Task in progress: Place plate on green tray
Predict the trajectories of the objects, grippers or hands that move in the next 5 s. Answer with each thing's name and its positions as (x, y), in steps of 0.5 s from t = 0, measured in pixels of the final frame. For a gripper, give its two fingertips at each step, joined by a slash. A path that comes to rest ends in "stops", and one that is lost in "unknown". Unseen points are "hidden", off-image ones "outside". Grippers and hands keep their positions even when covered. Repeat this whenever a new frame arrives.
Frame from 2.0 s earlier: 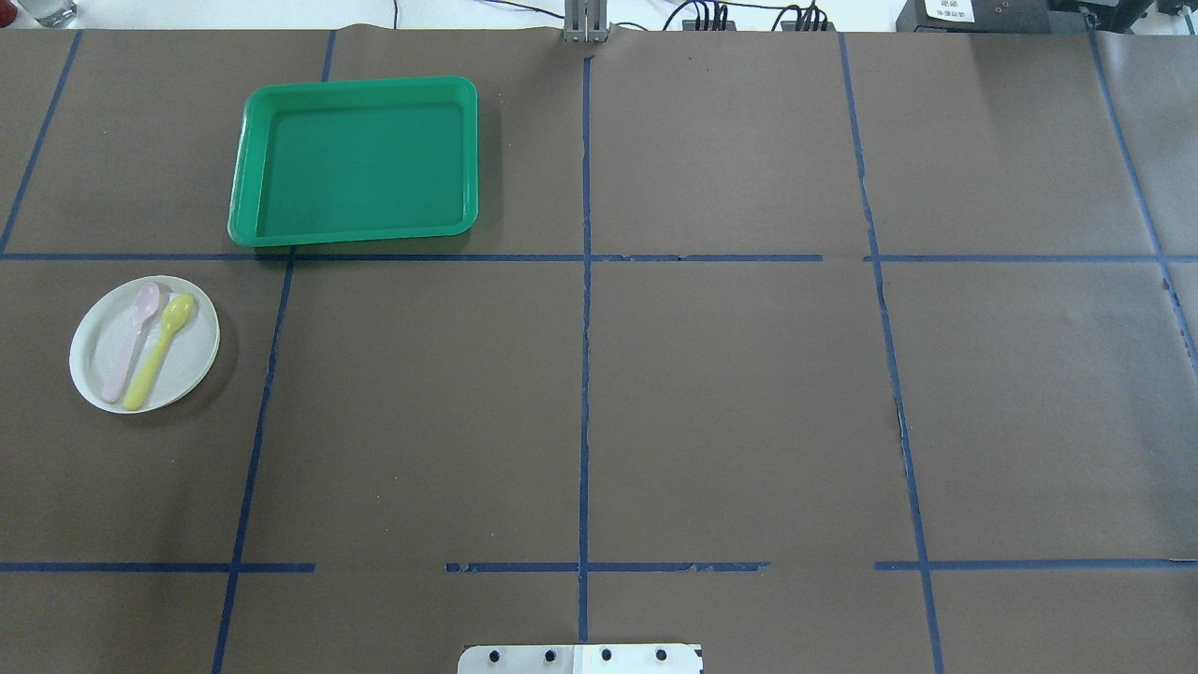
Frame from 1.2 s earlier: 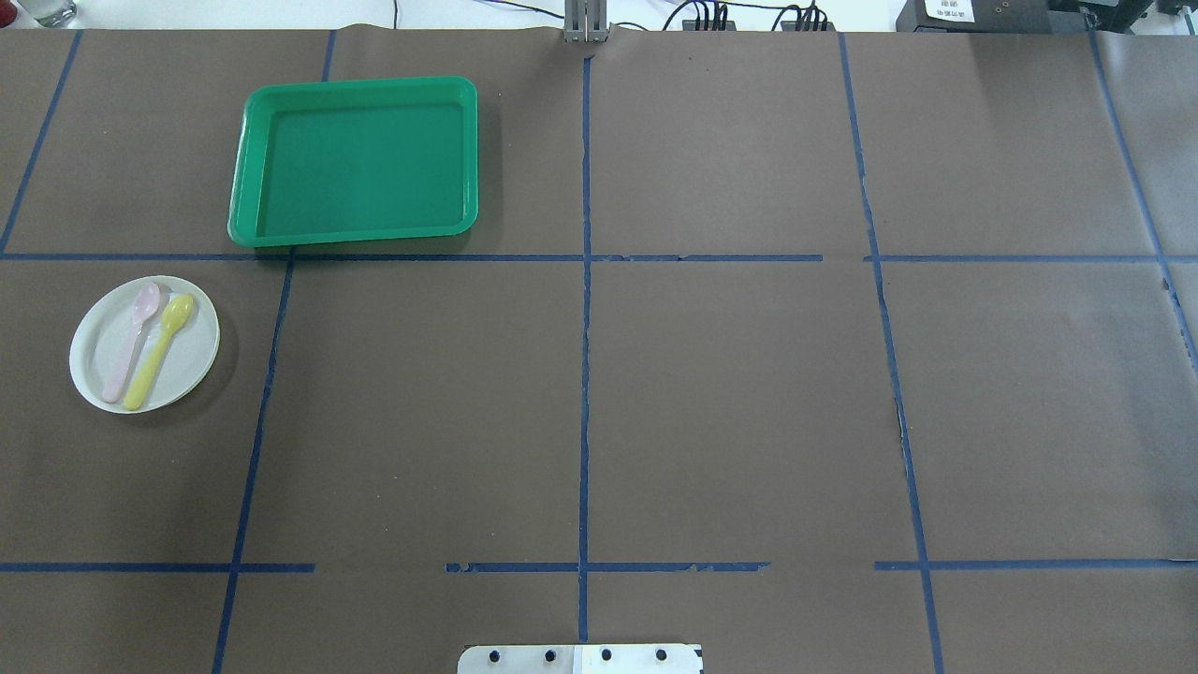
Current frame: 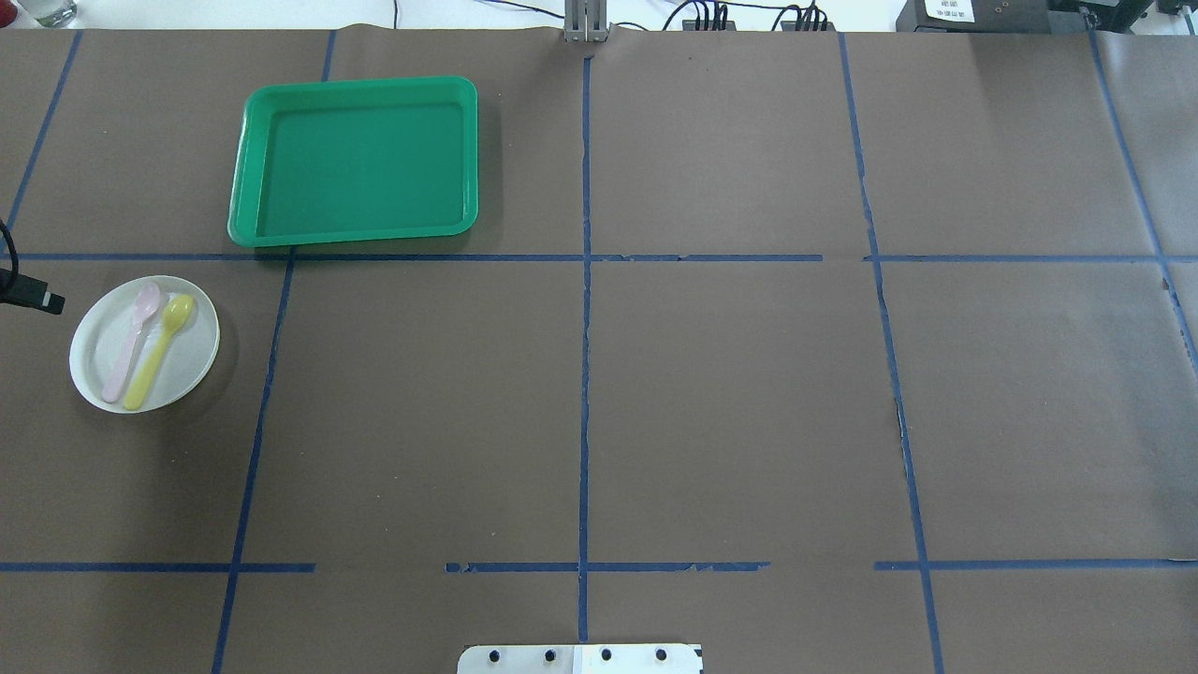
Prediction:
white plate: (144, 344) (144, 344) (144, 344) (142, 344) (142, 347) (148, 354) (106, 350) (72, 295) (106, 246) (141, 196) (177, 151)
pink plastic spoon: (133, 339) (133, 339) (133, 339) (130, 338) (132, 340) (139, 346) (100, 345) (62, 292) (98, 243) (134, 194) (171, 149)
yellow plastic spoon: (159, 348) (159, 348) (159, 348) (157, 348) (157, 352) (163, 358) (131, 358) (94, 305) (131, 253) (167, 201) (205, 153)
robot's left gripper: (7, 303)/(65, 308) (43, 306)/(101, 313) (70, 328)/(123, 336) (68, 336)/(115, 346) (83, 340)/(109, 346) (97, 344)/(100, 345) (55, 342)/(58, 342) (1, 291)/(3, 291) (12, 268)/(13, 267) (63, 204)/(65, 203) (110, 167)/(112, 165)

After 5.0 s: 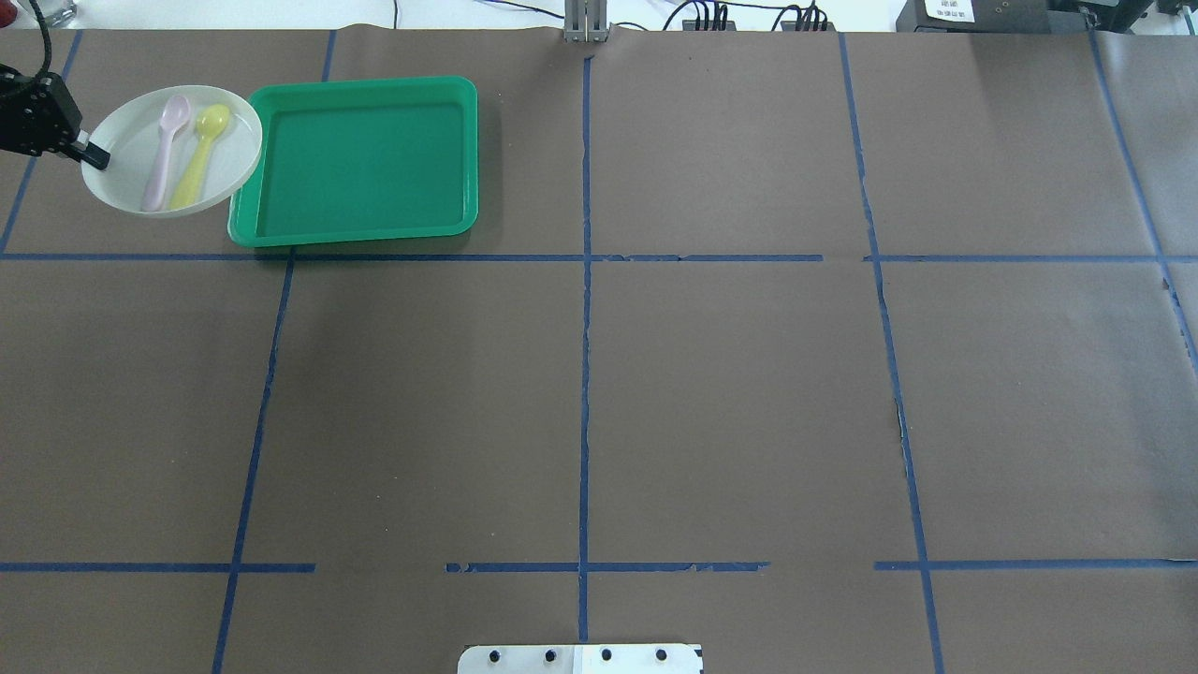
white plate: (172, 152) (221, 143) (301, 125) (344, 138) (351, 145) (358, 158) stops
pink plastic spoon: (167, 150) (214, 143) (293, 126) (335, 140) (344, 147) (352, 158) stops
yellow plastic spoon: (200, 154) (248, 143) (323, 123) (360, 134) (368, 142) (375, 154) stops
robot's left gripper: (104, 167)/(106, 165) (169, 163)/(171, 162) (242, 153)/(244, 152) (297, 180)/(299, 178) (301, 186)/(303, 183) (280, 201)/(312, 169) (257, 193)/(303, 163) (184, 128)/(240, 112) (78, 99)/(144, 112) outside/(18, 147) outside

